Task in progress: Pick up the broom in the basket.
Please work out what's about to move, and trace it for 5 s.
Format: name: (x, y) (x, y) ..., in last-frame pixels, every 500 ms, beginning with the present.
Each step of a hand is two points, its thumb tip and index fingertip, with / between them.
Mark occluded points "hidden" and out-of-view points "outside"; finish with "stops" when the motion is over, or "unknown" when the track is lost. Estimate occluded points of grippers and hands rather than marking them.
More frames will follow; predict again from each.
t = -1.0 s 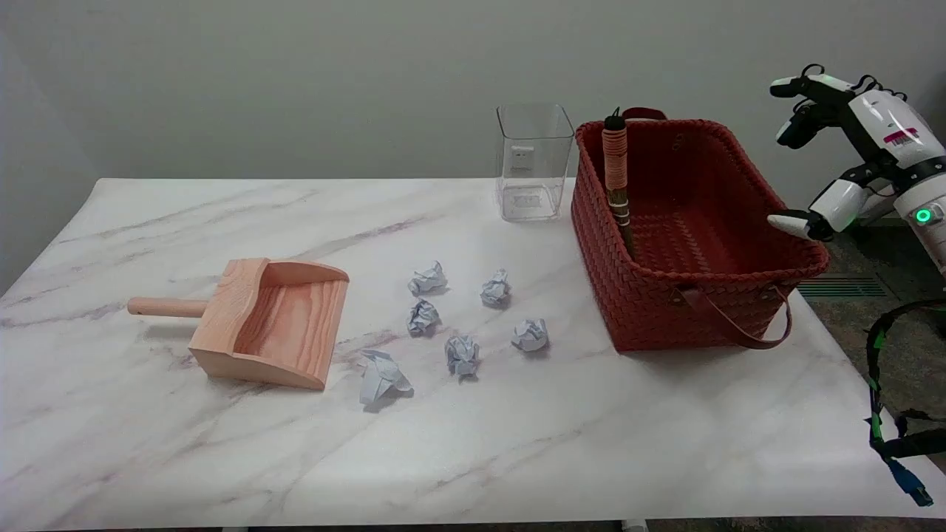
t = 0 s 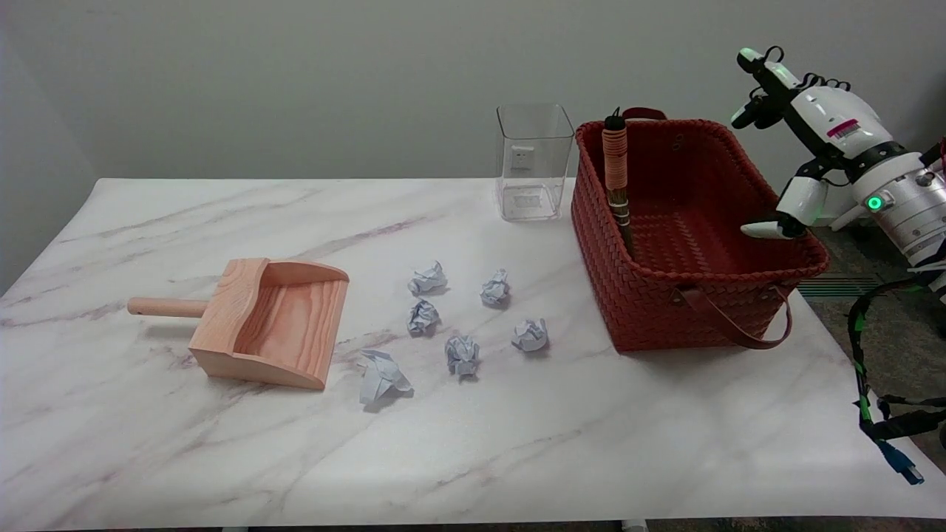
white robot hand: (742, 229)/(739, 56) (715, 219)/(727, 47) (677, 199)/(701, 47) (643, 191)/(667, 60) (619, 188)/(644, 73) (605, 186)/(630, 83) (594, 183)/(618, 92) (572, 176)/(594, 92) (563, 169)/(578, 101) (569, 159)/(586, 111) (575, 149)/(594, 122)

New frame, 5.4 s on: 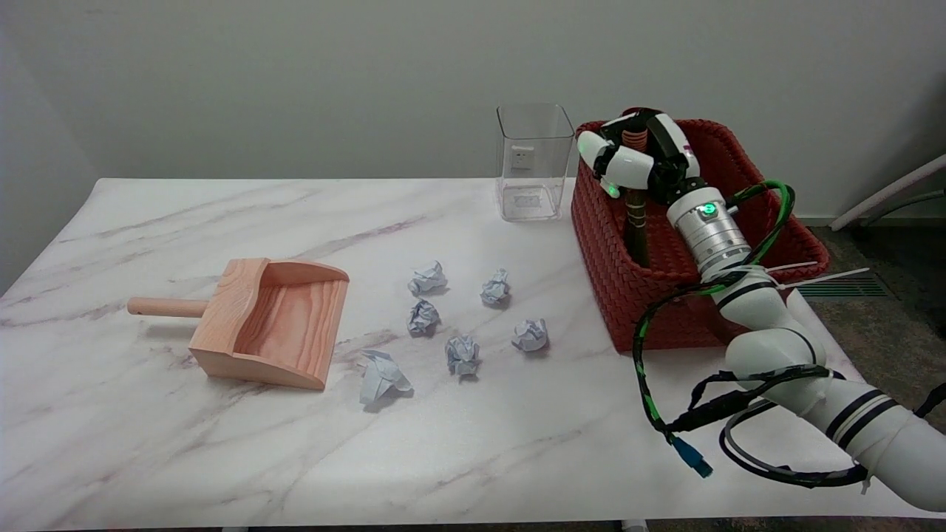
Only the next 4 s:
straw broom with orange handle: (636, 211) (639, 205) (649, 186) (670, 158) (677, 121) (671, 84) (647, 86) (623, 89) (609, 90)
white robot hand: (579, 140)/(600, 130) (582, 130)/(602, 123) (594, 102)/(613, 95) (615, 62)/(634, 55) (624, 9)/(645, 1) outside outside outside outside

